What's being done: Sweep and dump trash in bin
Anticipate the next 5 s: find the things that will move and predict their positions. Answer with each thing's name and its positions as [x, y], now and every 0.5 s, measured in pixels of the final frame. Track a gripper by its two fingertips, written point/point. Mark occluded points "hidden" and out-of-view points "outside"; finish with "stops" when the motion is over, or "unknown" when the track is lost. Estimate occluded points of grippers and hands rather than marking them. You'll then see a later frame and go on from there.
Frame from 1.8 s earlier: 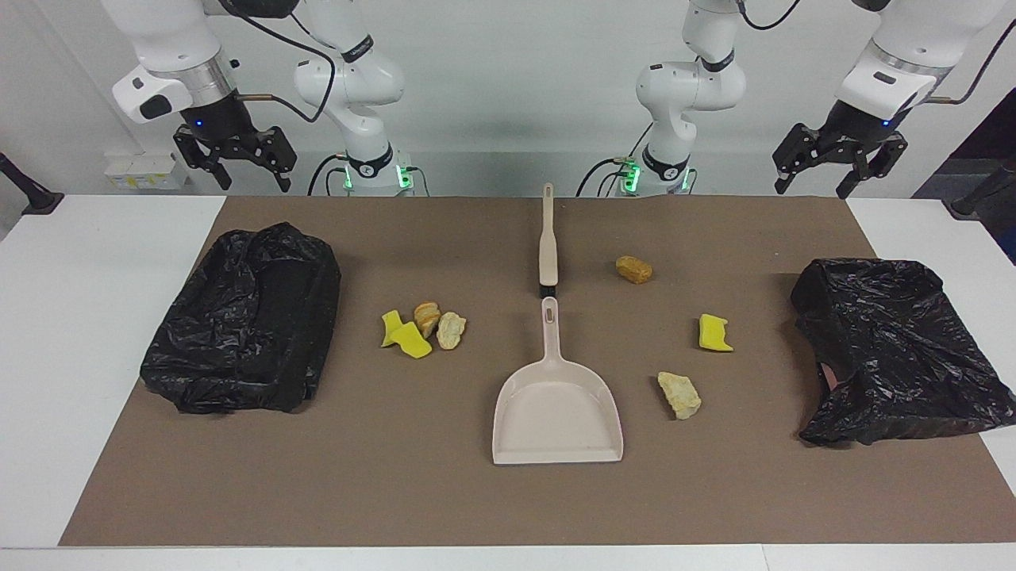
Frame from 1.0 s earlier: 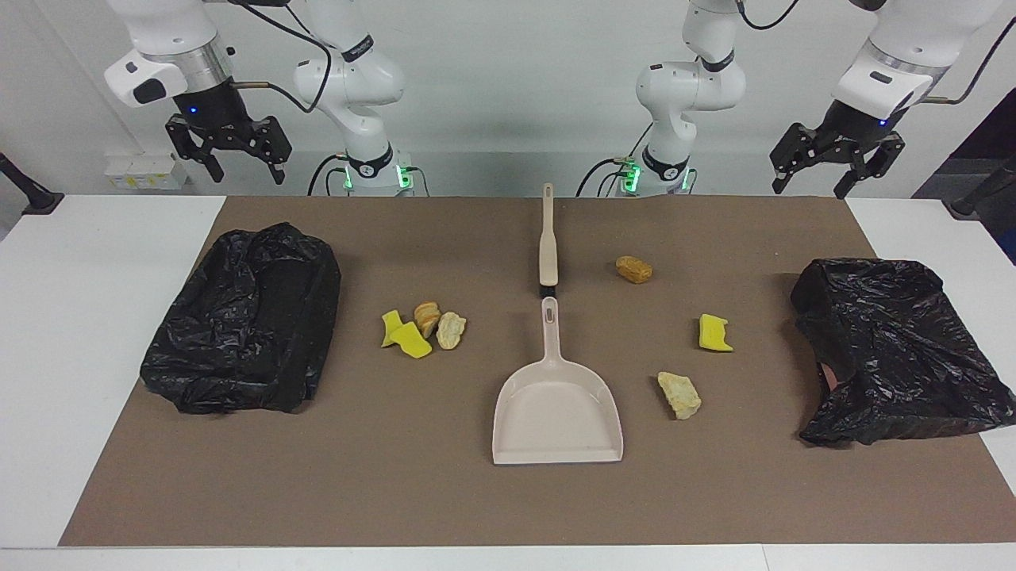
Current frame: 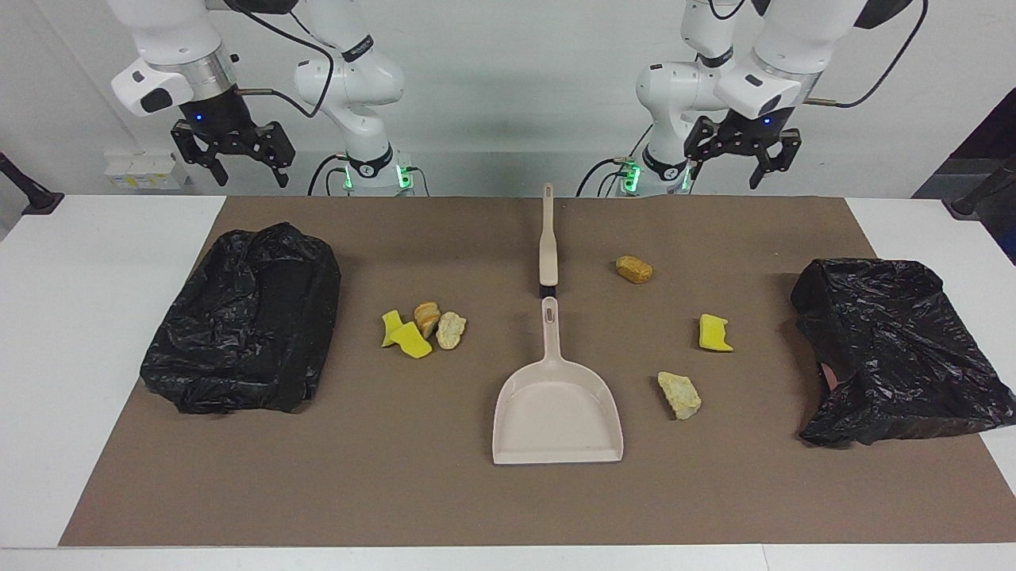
beige hand brush: [548, 244] [548, 244] [548, 244] [548, 244] [548, 244] [548, 244] [551, 249] [648, 264] [746, 305] [738, 323] [689, 315]
yellow sponge piece: [714, 333] [714, 333] [714, 333] [714, 333] [714, 333] [714, 333] [714, 333] [714, 333] [714, 333] [707, 331] [660, 314]
robot's left gripper: [696, 176]/[751, 184] [616, 189]/[664, 193] [572, 192]/[616, 197] [535, 200]/[574, 205] [529, 202]/[562, 207] [536, 209]/[554, 212] [549, 212]/[559, 214] [635, 217]/[647, 216] [725, 261]/[737, 258] [723, 278]/[735, 277] [686, 265]/[697, 267]
robot's right gripper: [226, 182]/[282, 184] [229, 184]/[284, 186] [231, 186]/[286, 187] [233, 187]/[287, 188] [234, 188]/[289, 189] [237, 189]/[291, 190] [244, 189]/[299, 190] [303, 207]/[357, 205] [428, 261]/[477, 264] [500, 305]/[547, 309] [518, 327]/[563, 329]

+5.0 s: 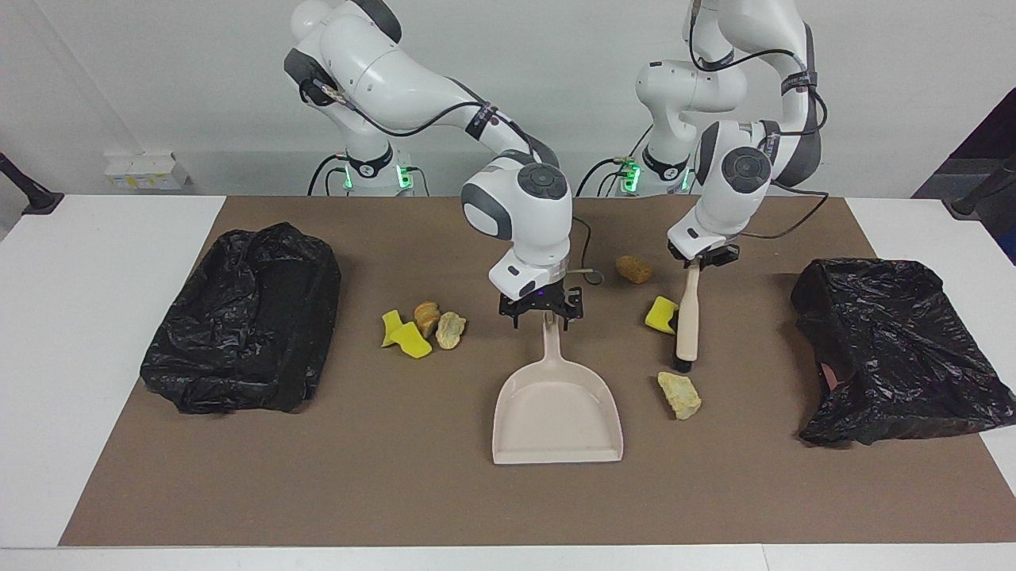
beige hand brush: [687, 314] [705, 328] [739, 401] [727, 401] [705, 366] [703, 317] [720, 308] [693, 312] [618, 283] [641, 253] [658, 239]
beige dustpan: [556, 403] [557, 403] [567, 395] [567, 357] [565, 318] [563, 296] [563, 291] stops
yellow sponge piece: [660, 314] [659, 314] [659, 314] [659, 314] [659, 313] [659, 311] [659, 311] [644, 306] [590, 283] [583, 279] [581, 275]
pale bread wedge: [679, 395] [679, 395] [679, 395] [677, 392] [659, 365] [635, 330] [632, 332] [628, 330] [588, 311] [579, 307] [577, 303]
robot's left gripper: [688, 267]/[700, 269] [714, 276]/[727, 280] [759, 350]/[773, 356] [758, 363]/[771, 370] [746, 322]/[756, 331] [727, 271]/[737, 279] [730, 253]/[743, 255] [690, 266]/[702, 267] [614, 237]/[625, 237] [621, 202]/[633, 201] [632, 187]/[642, 183]
robot's right gripper: [518, 326]/[563, 328] [532, 331]/[556, 331] [543, 321]/[559, 321] [519, 297]/[531, 291] [499, 287]/[505, 276] [502, 281]/[504, 269] stops

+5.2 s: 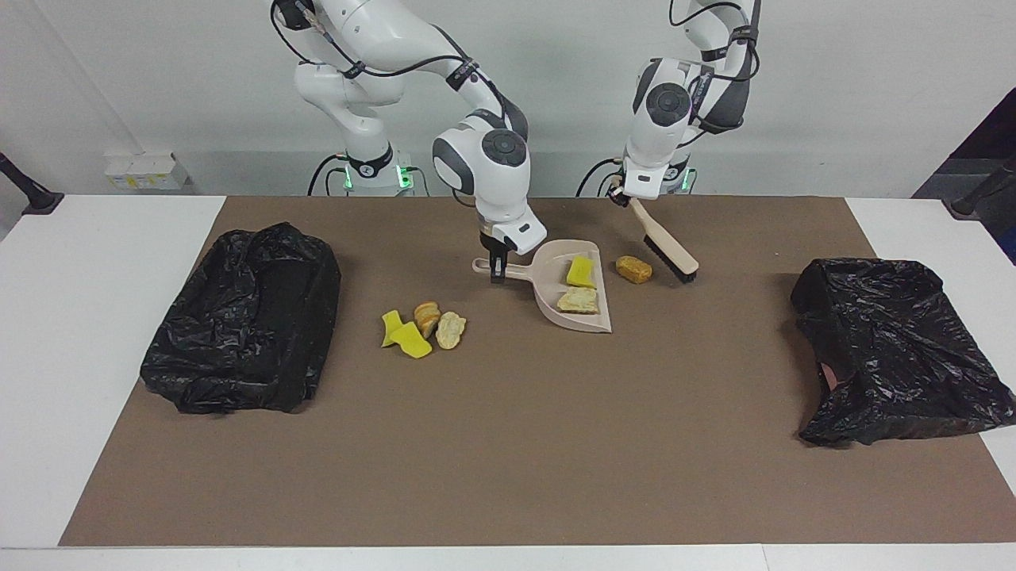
beige hand brush: [662, 239] [612, 251] [594, 252] [618, 237] [596, 236] [568, 228] [552, 223] stops
beige dustpan: [560, 282] [560, 282] [560, 282] [548, 289] [518, 289] [420, 281] [287, 280] [224, 276] [217, 270] [204, 253] [194, 239]
yellow sponge piece: [581, 273] [581, 273] [551, 274] [540, 280] [509, 278] [411, 266] [280, 263] [226, 263] [250, 266] [248, 256] [257, 273]
pale bread wedge: [578, 300] [578, 300] [573, 304] [561, 313] [528, 314] [420, 309] [282, 305] [235, 302] [277, 300] [281, 292] [272, 304]
brown bread roll: [633, 270] [607, 274] [575, 284] [564, 291] [536, 291] [434, 285] [301, 283] [254, 281] [297, 272] stops
robot's left gripper: [623, 204]/[632, 199] [577, 217]/[586, 214] [569, 210]/[579, 207] [597, 187]/[608, 185] [578, 192]/[589, 191] [556, 193]/[567, 192] [536, 187]/[547, 187] [532, 189]/[549, 188] [525, 204]/[562, 205] [604, 249]/[649, 253] [722, 214]/[777, 219]
robot's right gripper: [497, 282]/[498, 270] [497, 282]/[497, 270] [497, 282]/[497, 270] [485, 285]/[487, 274] [449, 285]/[452, 271] [339, 267]/[346, 254] [194, 256]/[205, 244] [123, 251]/[131, 238] [129, 259]/[130, 243] [119, 230]/[122, 213] [115, 192]/[120, 177]

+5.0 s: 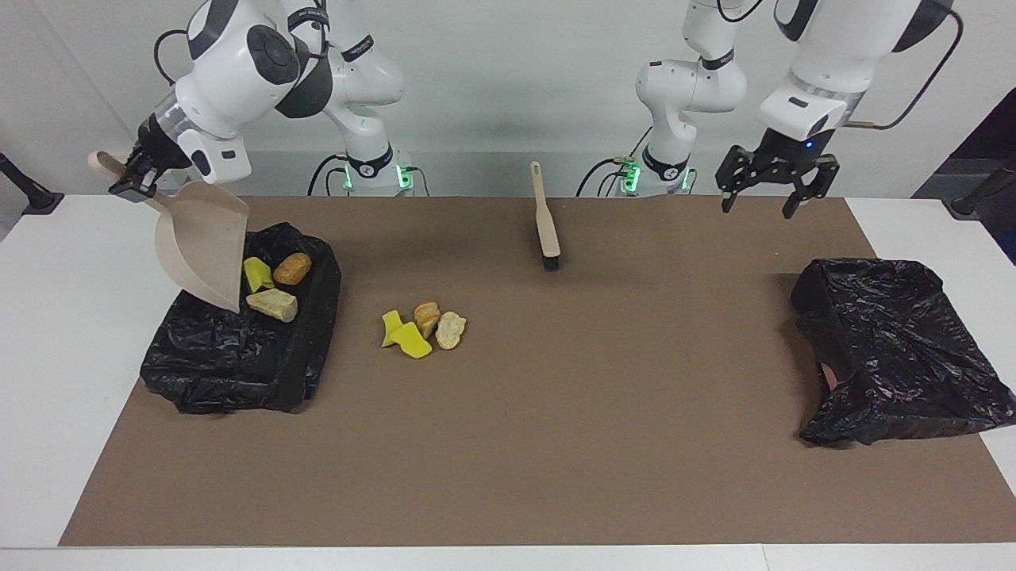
beige dustpan: [194, 238] [230, 236] [322, 250] [441, 276] [542, 335] [574, 381] stops
robot's left gripper: [728, 210]/[784, 214] [779, 170]/[839, 176] [782, 169]/[844, 175] [790, 168]/[851, 173] [790, 168]/[851, 173] [790, 168]/[851, 173] [789, 167]/[850, 172] [783, 165]/[845, 171] [729, 217]/[787, 219] [619, 276]/[667, 279] [560, 310]/[604, 311]
robot's right gripper: [116, 193]/[121, 178] [138, 174]/[147, 160] [259, 181]/[274, 174] [405, 195]/[422, 193] [527, 260]/[543, 260] [559, 309]/[574, 308] [558, 315]/[579, 314] [546, 244]/[591, 241] [531, 187]/[570, 181] [514, 180]/[550, 173] [522, 187]/[557, 178]

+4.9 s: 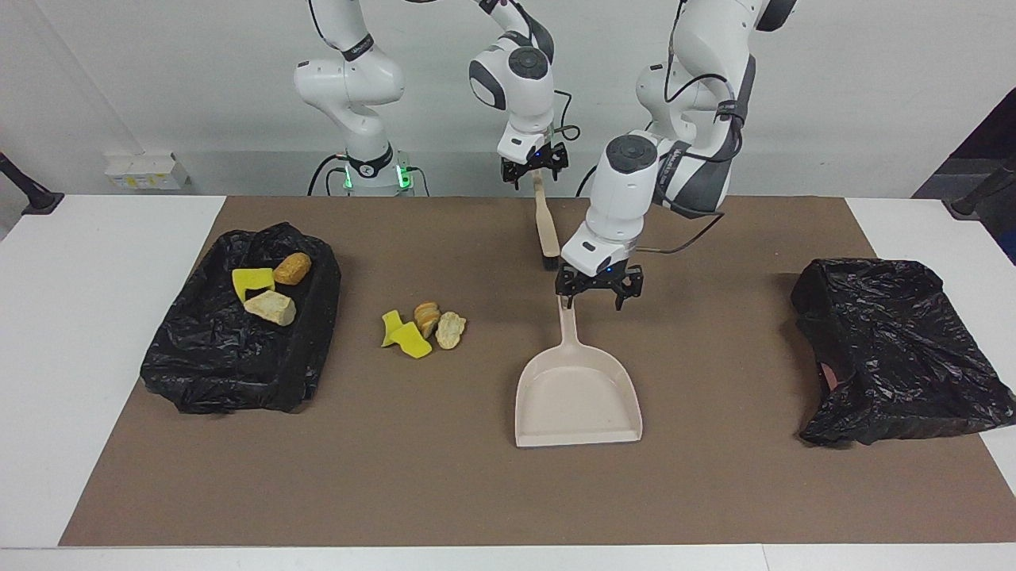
beige hand brush: [546, 219] [546, 219] [546, 220] [549, 222] [523, 229] [457, 259] [378, 316] [381, 328] [442, 312] [464, 294] [484, 267]
beige dustpan: [576, 387] [576, 387] [576, 387] [570, 387] [566, 371] [552, 342] [530, 321] [518, 316] [514, 306] [522, 304] [539, 304]
small yellow sponge piece: [392, 327] [392, 327] [392, 327] [392, 327] [392, 327] [392, 327] [392, 327] [398, 325] [454, 309] [486, 303] [517, 300]
long yellow sponge piece: [413, 339] [413, 339] [413, 339] [413, 339] [413, 339] [413, 339] [413, 339] [418, 339] [464, 333] [490, 330] [519, 330]
small croissant piece: [426, 319] [426, 319] [426, 319] [426, 319] [426, 319] [426, 319] [426, 319] [430, 317] [475, 304] [509, 296] [543, 292]
pale oval bread piece: [451, 330] [451, 330] [451, 330] [451, 330] [451, 330] [451, 330] [451, 330] [454, 330] [488, 330] [516, 328] [544, 328]
robot's left gripper: [571, 306]/[616, 307] [550, 315]/[590, 317] [558, 319]/[581, 320] [564, 319]/[578, 320] [602, 305]/[615, 312] [615, 300]/[622, 312] [591, 288]/[596, 300] [576, 282]/[581, 294] [570, 275]/[574, 286] [577, 277]/[580, 288] [597, 289]/[600, 301]
robot's right gripper: [518, 188]/[554, 179] [524, 192]/[558, 182] [525, 194]/[548, 187] [530, 194]/[540, 191] [509, 197]/[519, 194] [443, 219]/[455, 217] [356, 270]/[370, 269] [366, 283]/[378, 283] [435, 269]/[447, 267] [472, 256]/[483, 253] [454, 227]/[466, 225]

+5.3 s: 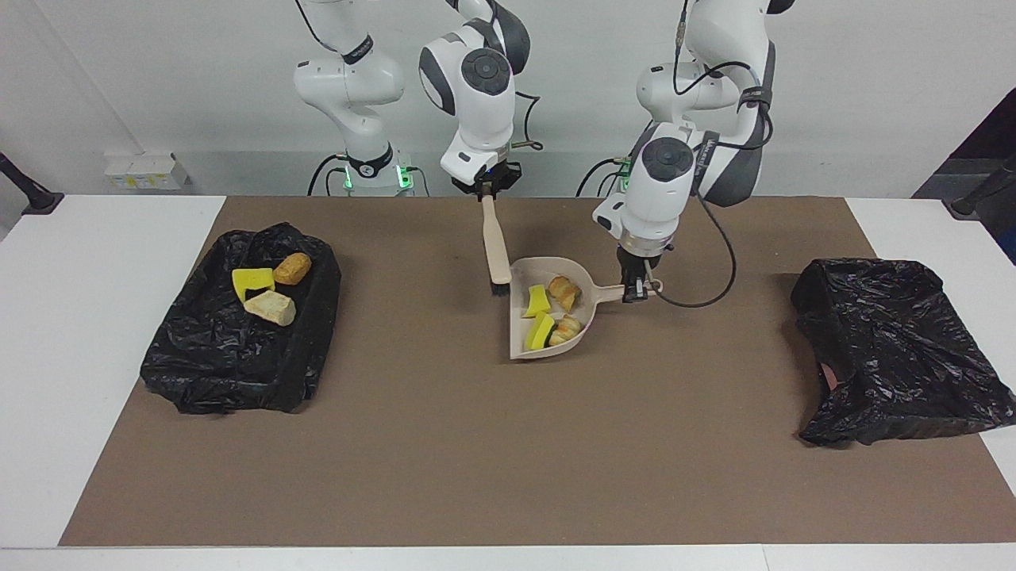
beige hand brush: [494, 241] [532, 241] [541, 248] [534, 250] stops
beige dustpan: [560, 305] [642, 284] [769, 265] [885, 267] [948, 286] [966, 284] [976, 268] [958, 276] [848, 317] [729, 362] [646, 395]
small yellow sponge piece: [537, 301] [619, 278] [747, 259] [860, 259] [911, 280] [901, 292] [884, 292] hidden [884, 292] stops
long yellow sponge piece: [540, 332] [620, 309] [764, 289] [887, 287] [936, 307] [914, 314] [897, 318] [901, 331] stops
small croissant piece: [564, 293] [644, 273] [767, 253] [878, 253] [932, 271] [910, 271] [883, 263] hidden [881, 263] stops
pale oval bread piece: [564, 332] [646, 313] [785, 295] [910, 293] [963, 310] [942, 319] [922, 334] [910, 366] [903, 376] stops
robot's left gripper: [625, 289]/[627, 302] [718, 271]/[721, 284] [845, 241]/[854, 254] [949, 218]/[964, 228] outside outside outside outside [917, 245]/[934, 256] [749, 281]/[766, 288] [615, 322]/[631, 323]
robot's right gripper: [480, 199]/[492, 198] [524, 202]/[536, 201] [530, 214]/[541, 214] [521, 218]/[546, 216] [466, 260]/[509, 258] [365, 289]/[414, 284] [282, 253]/[336, 253] [248, 207]/[303, 206] stops

